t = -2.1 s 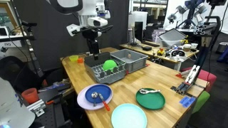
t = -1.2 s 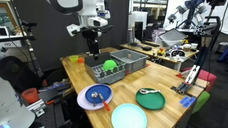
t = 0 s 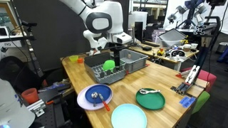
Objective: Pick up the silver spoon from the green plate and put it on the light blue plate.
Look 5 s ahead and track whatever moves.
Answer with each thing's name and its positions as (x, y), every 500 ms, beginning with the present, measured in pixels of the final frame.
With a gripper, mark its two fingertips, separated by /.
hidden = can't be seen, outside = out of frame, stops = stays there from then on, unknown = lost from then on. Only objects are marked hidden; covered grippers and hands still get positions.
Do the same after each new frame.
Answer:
gripper: (119, 70)/(118, 63) (122, 74)/(122, 67) (122, 74)/(122, 67) (128, 78)/(130, 70) (138, 84)/(140, 75) (144, 89)/(147, 81) (145, 89)/(147, 81) (145, 94)/(148, 85) (146, 96)/(148, 87) (147, 97)/(149, 89) (147, 98)/(150, 89)

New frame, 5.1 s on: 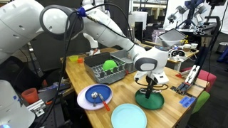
silver spoon: (150, 91) (150, 91) (150, 91) (150, 92) (150, 92) (150, 90) (148, 87) (141, 86) (136, 93) (134, 105) (136, 114)
gripper: (148, 98)/(150, 90) (148, 100)/(151, 91) (147, 100)/(150, 92) (148, 98)/(149, 92) (148, 95)/(148, 93) (148, 94)/(148, 93) (146, 89)/(146, 88) (140, 87)/(140, 86) (131, 95)/(131, 94) (130, 107)/(130, 106) (131, 118)/(132, 117)

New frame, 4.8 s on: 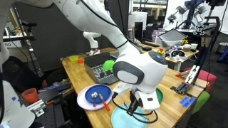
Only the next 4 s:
gripper: (130, 114)/(131, 113) (135, 120)/(136, 118) (135, 121)/(137, 120) (135, 121)/(137, 119) (135, 120)/(141, 113) (138, 110)/(147, 97) (126, 93)/(133, 80) (115, 89)/(117, 76) (111, 91)/(112, 78)

